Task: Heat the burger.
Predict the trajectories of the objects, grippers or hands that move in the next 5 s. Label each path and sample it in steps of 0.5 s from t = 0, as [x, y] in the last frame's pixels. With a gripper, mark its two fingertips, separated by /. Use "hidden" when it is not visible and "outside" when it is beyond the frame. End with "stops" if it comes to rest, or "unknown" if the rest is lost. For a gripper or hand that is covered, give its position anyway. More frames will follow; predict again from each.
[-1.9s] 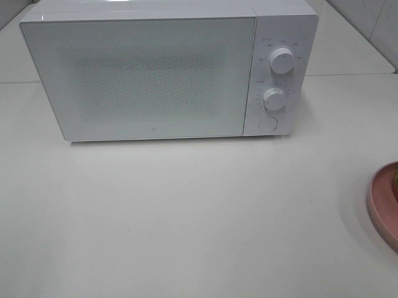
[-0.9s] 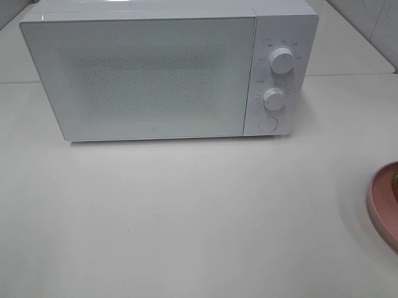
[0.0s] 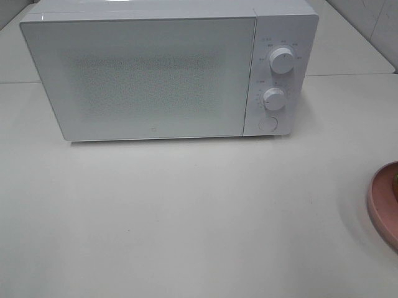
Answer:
black robot gripper: outside outside [357, 66]/[361, 61] [318, 93]/[321, 87] [294, 111]/[298, 106] [277, 124]/[281, 119] [282, 126]/[285, 122] [281, 133]/[282, 129] [278, 128]/[279, 124] [271, 127]/[272, 124] [270, 126]/[271, 122]

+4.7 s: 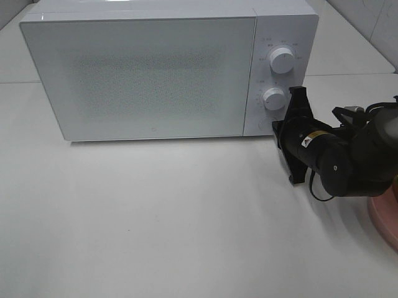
white microwave door: [147, 79] [147, 79] [147, 80] [147, 80] [147, 81] [123, 117] [93, 132] [88, 135] stops
black robot gripper: [273, 126]/[274, 122] [268, 126]/[269, 122] [265, 126]/[265, 122] [263, 125]/[264, 122] [261, 125]/[262, 121] [260, 125]/[261, 122] [260, 126]/[261, 122] [260, 130]/[261, 126] [263, 135]/[265, 131] [281, 146]/[285, 142] [316, 176]/[323, 171]

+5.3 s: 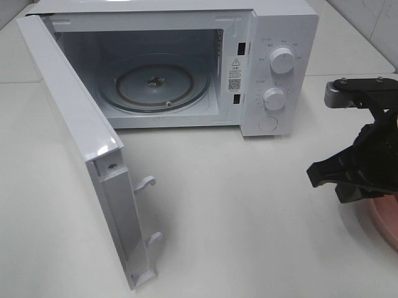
pink plate: [397, 210] [397, 210] [397, 210] [397, 210] [397, 210] [397, 210] [397, 208] [397, 204] [397, 200] hidden hidden
black robot gripper: [341, 200]/[349, 194] [353, 212]/[376, 207] [370, 211]/[393, 203] [363, 228]/[384, 217] [355, 236]/[375, 223] [353, 240]/[373, 228] [368, 237]/[379, 227] [380, 232]/[385, 223] [389, 225]/[393, 216] [397, 214]/[397, 205] [397, 207]/[397, 198]

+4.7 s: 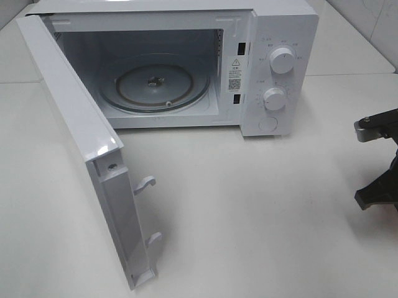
pink plate: hidden hidden hidden hidden hidden [397, 165] [397, 163] [390, 162] [377, 159] [351, 156] [310, 153]
burger: hidden hidden hidden hidden hidden hidden [397, 138] [385, 134] [366, 128] [332, 124] [286, 128]
black robot gripper: [397, 210]/[397, 201] [397, 205]/[397, 196] [397, 206]/[397, 197] [397, 205]/[397, 196] [397, 203]/[397, 194] [397, 199]/[397, 190] [395, 199]/[397, 189] [384, 199]/[386, 190] [373, 198]/[374, 188] [356, 194]/[357, 184] [329, 188]/[328, 177]

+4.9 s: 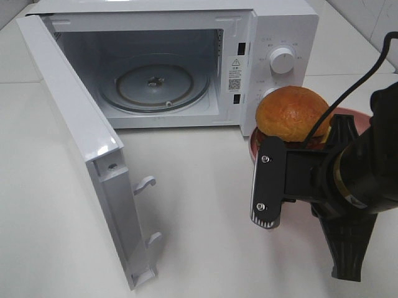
pink plate: [316, 153] [286, 152] [256, 135] [230, 122] [221, 125] [207, 124] [197, 117] [188, 119] [184, 126] [175, 122] [171, 119]
burger: [293, 127] [259, 131] [227, 116] [201, 105] [193, 111] [180, 110] [170, 103] [160, 106] [155, 114] [147, 111] [144, 107]
black robot gripper: [333, 189]/[333, 178] [312, 185]/[310, 174] [290, 166]/[288, 155] [273, 150]/[270, 140] [266, 151]/[263, 141] [254, 150]/[251, 139] [245, 144]/[242, 133] [236, 146]/[233, 136] [231, 153]/[228, 142] [221, 146]/[217, 136] [215, 139]/[212, 129]

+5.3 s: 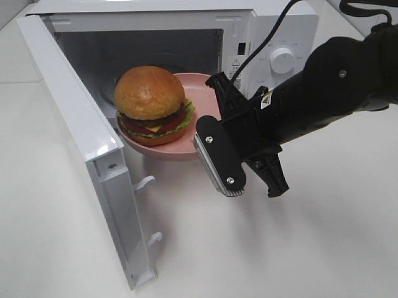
pink plate: [177, 117] [167, 109] [155, 100] [149, 97] [144, 90] [142, 82] [147, 79] stops
burger: [152, 106] [144, 99] [132, 89] [126, 85] [122, 78] [122, 69] [127, 66] stops
black robot gripper: [220, 135]/[216, 124] [208, 125]/[205, 115] [193, 115]/[190, 105] [183, 110]/[181, 101] [175, 104]/[172, 95] [169, 96]/[167, 87] [169, 93]/[168, 85] [171, 95]/[169, 83] [172, 99]/[169, 80] [182, 115]/[179, 81] [192, 130]/[188, 87]

